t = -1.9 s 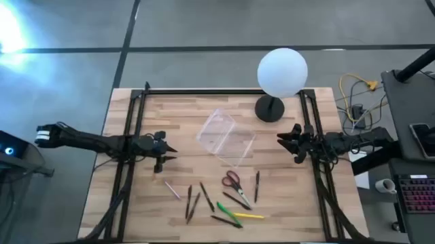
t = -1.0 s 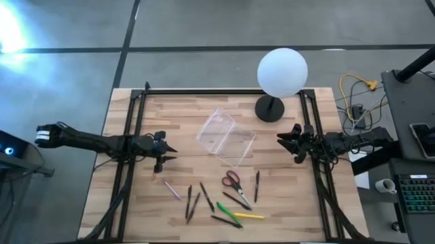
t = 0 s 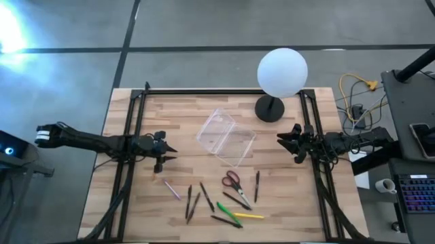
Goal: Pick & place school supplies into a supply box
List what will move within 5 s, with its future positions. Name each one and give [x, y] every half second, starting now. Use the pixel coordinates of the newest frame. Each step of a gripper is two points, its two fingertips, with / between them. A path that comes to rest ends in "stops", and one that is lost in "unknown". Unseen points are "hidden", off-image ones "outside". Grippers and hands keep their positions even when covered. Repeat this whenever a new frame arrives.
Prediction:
robot's left gripper: [177, 153]/[177, 158] [177, 153]/[177, 158] [177, 153]/[177, 158] [177, 152]/[177, 157] [181, 149]/[181, 154] [183, 146]/[183, 147] [182, 150]/[183, 151] [182, 154]/[182, 156] stops
robot's right gripper: [277, 140]/[276, 136] [277, 140]/[276, 136] [282, 125]/[282, 123] [285, 121]/[284, 121] [281, 124]/[279, 125] [261, 143]/[263, 142] [240, 171]/[245, 169] [231, 180]/[236, 177] [228, 179]/[236, 174] [224, 182]/[233, 177] [231, 173]/[238, 166]

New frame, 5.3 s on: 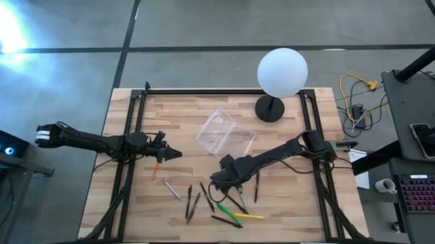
red and black scissors: [238, 186] [239, 186] [239, 185] [239, 184] [237, 179] [232, 160] [226, 142] hidden hidden hidden [207, 140]
robot's left gripper: [182, 155]/[182, 156] [182, 154]/[182, 156] [182, 154]/[182, 156] [182, 154]/[182, 155] [182, 154]/[182, 155] [181, 155]/[182, 156] [182, 155]/[182, 156] [184, 148]/[184, 151] [177, 140]/[179, 143] [178, 141]/[180, 144] [181, 139]/[182, 141]
robot's right gripper: [229, 177]/[237, 171] [231, 177]/[239, 172] [232, 179]/[238, 176] [233, 177]/[236, 175] [234, 179]/[235, 177] [228, 176]/[230, 174] [222, 136]/[225, 136] [222, 114]/[224, 114] [211, 127]/[214, 127] [203, 129]/[211, 127] [223, 143]/[230, 137]

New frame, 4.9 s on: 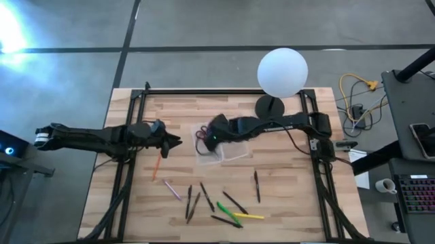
black pen: [257, 186] [257, 186] [257, 186] [257, 186] [258, 187] [258, 192] [234, 175] [213, 157] [199, 147] [195, 147] [194, 147]
robot's left gripper: [181, 139]/[182, 142] [183, 145]/[185, 147] [193, 152]/[195, 155] [187, 148]/[188, 151] [176, 149]/[178, 151] [171, 150]/[172, 152] [171, 150]/[172, 151] [169, 150]/[171, 152] [161, 151]/[164, 153] [157, 154]/[162, 156] [156, 158]/[160, 159]
robot's right gripper: [214, 138]/[222, 132] [251, 166]/[260, 162] [253, 178]/[262, 176] [254, 180]/[262, 177] [255, 183]/[256, 183] [254, 182]/[255, 182] [237, 179]/[238, 179] [207, 142]/[207, 142] [197, 140]/[202, 139] [211, 141]/[221, 135] [219, 153]/[227, 146]

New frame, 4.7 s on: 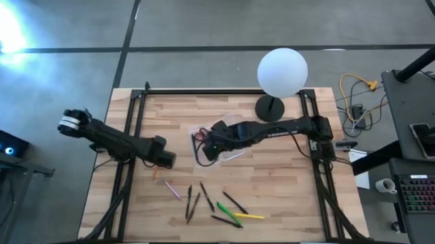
orange pencil: [158, 163] [158, 163] [173, 154] [188, 147] [201, 142] [203, 142] [200, 145] stops
robot's left gripper: [156, 156]/[160, 158] [158, 158]/[159, 159] [173, 154]/[174, 154] [192, 143]/[192, 143] [212, 136]/[212, 136] [204, 139]/[204, 139] [204, 138]/[207, 139] [182, 177]/[182, 182] [174, 183]/[172, 188] [174, 186]/[171, 190] [173, 190]/[171, 194]
robot's right gripper: [213, 145]/[223, 139] [226, 152]/[235, 146] [247, 138]/[257, 134] [250, 137]/[260, 133] [253, 141]/[263, 138] [254, 142]/[264, 139] [254, 144]/[264, 140] [249, 175]/[255, 166] [251, 184]/[255, 174] stops

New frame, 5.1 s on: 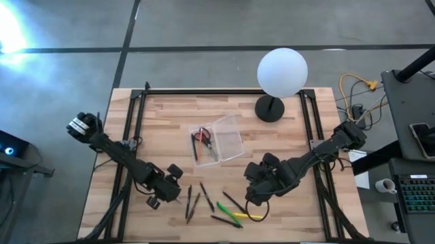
light purple pen: [173, 192] [175, 189] [188, 178] [209, 144] [208, 145] stops
black pen: [235, 203] [235, 203] [235, 203] [235, 203] [235, 203] [235, 203] [235, 203] hidden hidden hidden [202, 144]
yellow pen: [248, 216] [248, 216] [248, 216] [248, 216] [248, 216] [248, 216] [248, 216] [248, 216] [244, 225] stops
robot's left gripper: [174, 190]/[172, 195] [173, 190]/[173, 191] [192, 178]/[192, 178] [204, 141]/[204, 141] [199, 145]/[203, 144] [206, 158]/[209, 162] [192, 177]/[194, 182] [183, 172]/[185, 177] [175, 163]/[176, 168] stops
robot's right gripper: [250, 183]/[255, 173] [250, 181]/[256, 172] [256, 171]/[264, 166] [256, 164]/[265, 161] [258, 170]/[267, 166] [243, 193]/[249, 186] [234, 207]/[241, 200] [232, 207]/[238, 202] [233, 199]/[233, 199] [216, 165]/[217, 165] [205, 141]/[208, 140]

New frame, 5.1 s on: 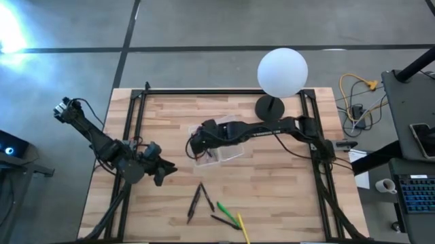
yellow pen: [243, 228] [243, 228] [243, 228] hidden hidden hidden hidden hidden hidden hidden [198, 151]
robot's left gripper: [175, 166]/[177, 169] [175, 166]/[177, 170] [175, 168]/[176, 172] [174, 169]/[176, 174] [174, 170]/[176, 174] [174, 170]/[176, 174] [175, 171]/[176, 175] [181, 180]/[182, 184] [183, 181]/[184, 185] [191, 181]/[193, 186] [193, 189]/[197, 191]
robot's right gripper: [202, 142]/[205, 141] [227, 168]/[236, 162] [245, 224]/[256, 221] [246, 243]/[256, 239] [247, 233]/[254, 230] [247, 220]/[247, 220] [225, 188]/[226, 188] [205, 148]/[206, 147] [204, 148]/[210, 145] [226, 182]/[234, 175] [262, 202]/[271, 196]

